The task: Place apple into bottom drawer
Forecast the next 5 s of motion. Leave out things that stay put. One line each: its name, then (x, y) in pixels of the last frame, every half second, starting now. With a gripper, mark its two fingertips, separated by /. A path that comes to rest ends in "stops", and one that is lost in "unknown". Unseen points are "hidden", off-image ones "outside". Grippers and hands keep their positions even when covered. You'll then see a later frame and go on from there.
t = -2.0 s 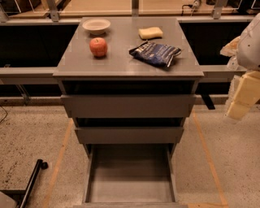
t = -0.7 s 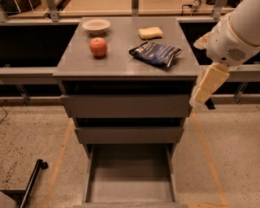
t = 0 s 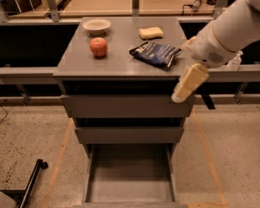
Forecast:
robot gripper: (176, 99)/(182, 48) (157, 89)/(165, 42) (147, 83)/(158, 41) (138, 81)/(151, 41) (123, 75)/(139, 40) (114, 71)/(132, 39) (113, 71)/(132, 39) (106, 68)/(127, 39) (99, 66)/(121, 38) (91, 64)/(111, 37) (84, 63)/(103, 36)

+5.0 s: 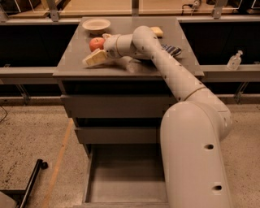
red apple: (98, 47) (94, 47) (93, 47) (97, 47) (102, 47) (118, 58) (142, 72) (145, 75) (143, 74) (146, 91) (152, 118)
robot gripper: (84, 63)/(103, 36) (82, 58)/(95, 37) (84, 52)/(92, 39) (88, 52)/(96, 38) (94, 54)/(101, 38) (110, 66)/(117, 48) (135, 80)/(143, 61) (137, 84)/(145, 63) (136, 84)/(144, 63) (138, 100)/(145, 80) (142, 126)/(150, 108)

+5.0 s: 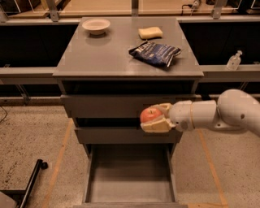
red apple: (152, 118) (147, 145) (144, 153) (141, 154) (135, 156) (132, 161) (130, 164) (130, 165) (130, 165) (128, 165) (126, 165)
robot gripper: (142, 126)/(150, 108) (138, 152)/(146, 135) (135, 159)/(143, 143) (133, 161)/(140, 144) (128, 163)/(134, 147) (125, 168)/(131, 152) (123, 171)/(129, 156) (123, 172)/(129, 156) (123, 172)/(129, 156) (122, 171)/(127, 156) (121, 172)/(126, 157)

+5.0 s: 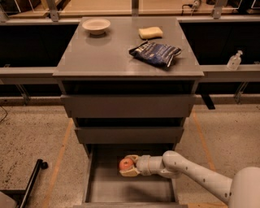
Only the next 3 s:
red apple: (126, 165) (122, 169) (119, 173) (118, 174) (115, 177) (111, 180) (107, 183)
robot gripper: (121, 172)/(126, 157) (116, 176)/(121, 161) (113, 179)/(119, 165) (113, 181)/(117, 166) (110, 184)/(115, 169) (107, 187)/(111, 172) (103, 192)/(106, 176)

